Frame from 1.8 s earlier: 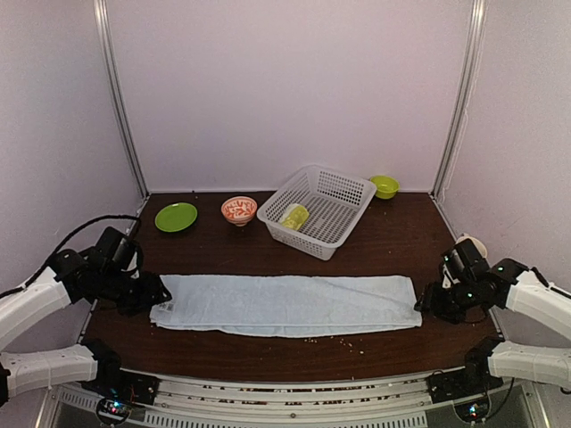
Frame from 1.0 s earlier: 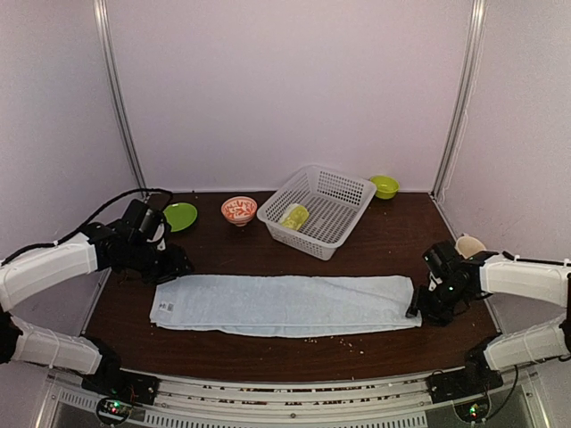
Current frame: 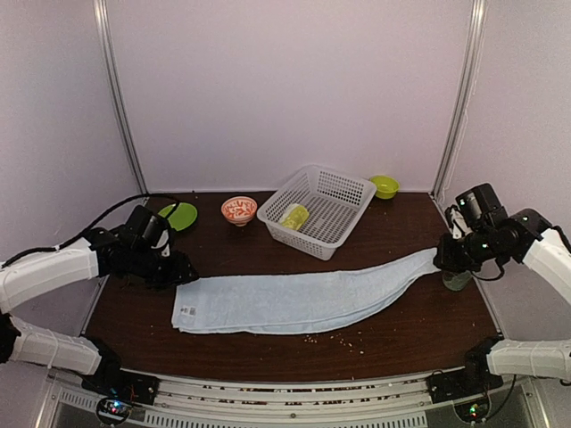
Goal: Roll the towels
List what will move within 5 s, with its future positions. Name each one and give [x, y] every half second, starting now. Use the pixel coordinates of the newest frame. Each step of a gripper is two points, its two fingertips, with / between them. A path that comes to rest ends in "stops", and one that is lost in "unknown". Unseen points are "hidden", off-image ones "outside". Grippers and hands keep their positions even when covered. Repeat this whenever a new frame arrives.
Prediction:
light blue towel: [294, 300] [310, 300] [326, 301] [336, 302] [318, 308] [303, 313] [295, 314] [291, 316] stops
robot's left gripper: [182, 282]/[199, 277] [206, 291]/[224, 288] [232, 315]/[244, 315] [257, 327]/[272, 329] [236, 307]/[256, 309] [203, 309]/[224, 310] [189, 316]/[209, 315] [187, 319]/[207, 318] [187, 308]/[214, 309] [248, 282]/[271, 299] [259, 290]/[271, 299]
robot's right gripper: [436, 260]/[437, 260] [429, 252]/[430, 253] [439, 261]/[440, 261] [451, 229]/[451, 229] [373, 246]/[374, 246] [301, 265]/[302, 265] [260, 283]/[260, 283] [241, 302]/[248, 299] [275, 284]/[294, 278] [338, 284]/[356, 282] [349, 280]/[367, 279]

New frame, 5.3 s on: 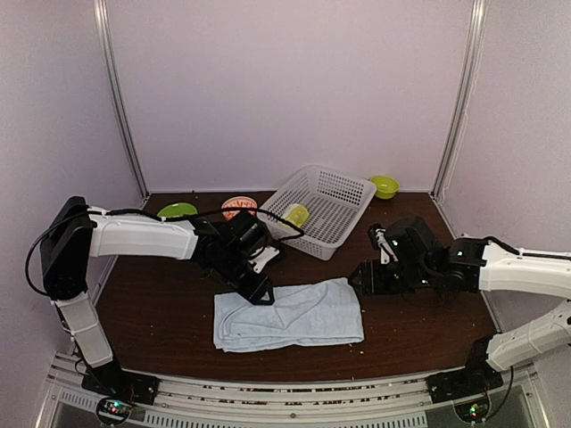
robot's left gripper: [264, 297]/[273, 303] [266, 300]/[266, 300] [242, 286]/[243, 286] [223, 285]/[223, 285] [207, 278]/[229, 279] [225, 315]/[248, 318] [208, 333]/[231, 330] [214, 333]/[233, 329] [216, 336]/[235, 333] [221, 335]/[226, 334] [224, 325]/[225, 325]
robot's right gripper: [349, 280]/[367, 280] [347, 290]/[363, 294] [344, 298]/[355, 300] [345, 299]/[357, 302] [343, 300]/[360, 302] [336, 310]/[352, 310] stops

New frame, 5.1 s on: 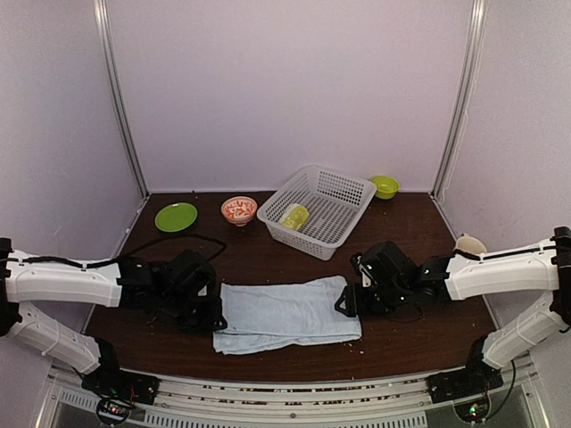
light blue towel: [287, 315] [280, 323] [279, 323] [279, 324] [278, 326] [274, 327] [279, 331] stops
robot's left gripper: [224, 326]/[225, 326] [218, 351]/[220, 351] [214, 349]/[232, 351] [250, 316]/[251, 316] [239, 332]/[240, 333] [242, 321]/[243, 322] [244, 355]/[244, 355] [246, 360]/[248, 361] [247, 331]/[259, 338] [224, 317]/[235, 320] [226, 322]/[234, 324]
robot's right gripper: [336, 306]/[352, 307] [335, 309]/[351, 309] [330, 305]/[345, 305] [322, 318]/[334, 317] [329, 337]/[343, 334] [320, 271]/[329, 271] [325, 296]/[328, 296] [337, 293]/[349, 293] [351, 295]/[371, 296] [341, 318]/[357, 320] [359, 315]/[360, 315]

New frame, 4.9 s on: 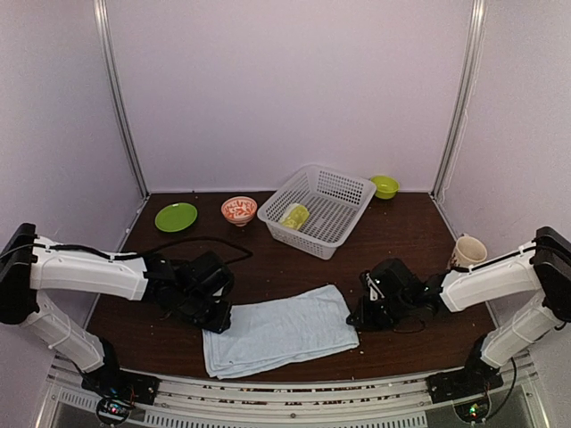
robot's left gripper: [221, 323]/[229, 325] [258, 298]/[265, 300] [240, 321]/[246, 323] [252, 326]/[252, 326] [269, 318]/[270, 318] [267, 325]/[268, 326] [268, 316]/[268, 316] [302, 293]/[303, 293] [316, 306]/[317, 306] [313, 307]/[313, 307] [308, 313]/[309, 313]
robot's right gripper: [348, 320]/[351, 321] [368, 299]/[380, 301] [344, 319]/[354, 321] [357, 310]/[357, 310] [354, 307]/[355, 307] [318, 326]/[319, 326] [308, 334]/[320, 333] [306, 334]/[319, 333] [306, 335]/[318, 334] [315, 323]/[332, 321] [327, 327]/[342, 331]

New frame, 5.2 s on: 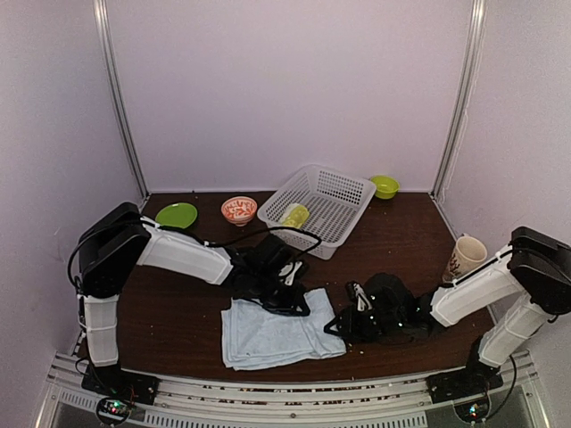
light blue towel: [282, 331] [285, 323] [291, 323] [285, 325] [280, 326] [277, 327] stops
robot's left gripper: [307, 314]/[308, 314] [289, 305]/[295, 306] [263, 325]/[266, 326] [266, 328]/[267, 328] [266, 328]/[267, 328] [257, 324]/[258, 324] [281, 297]/[282, 297] [288, 299]/[288, 299] [289, 302]/[290, 302] [285, 306]/[286, 306] [282, 307]/[283, 307]
robot's right gripper: [325, 330]/[330, 332] [331, 313]/[333, 313] [331, 309]/[333, 309] [314, 314]/[316, 313] [295, 319]/[304, 317] [278, 331]/[294, 328] [274, 330]/[292, 328] [272, 330]/[290, 329] [284, 326]/[299, 323] [293, 353]/[305, 348] [312, 315]/[330, 317]

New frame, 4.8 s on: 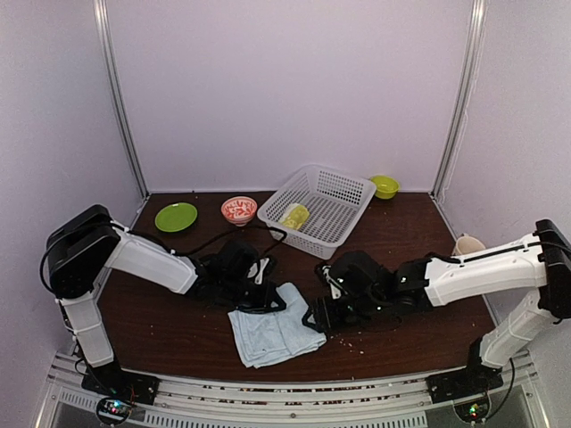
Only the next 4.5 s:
light blue towel: [276, 327] [275, 327] [275, 326] [277, 321] [277, 320] [277, 319] [274, 321] [270, 322] [265, 323] [262, 324]
robot's left gripper: [283, 307]/[284, 307] [282, 307]/[282, 307] [278, 310]/[279, 310] [253, 319]/[257, 319] [249, 314]/[253, 314] [267, 315]/[268, 315] [276, 314]/[276, 313] [269, 317]/[273, 316] [248, 307]/[256, 305] [257, 299]/[266, 298]
robot's right gripper: [303, 322]/[323, 320] [302, 325]/[317, 328] [305, 326]/[307, 327] [301, 317]/[304, 316] [303, 316]/[305, 315] [303, 316]/[305, 315] [288, 319]/[291, 318] [282, 327]/[285, 325] [275, 327]/[277, 326] [274, 327]/[276, 326]

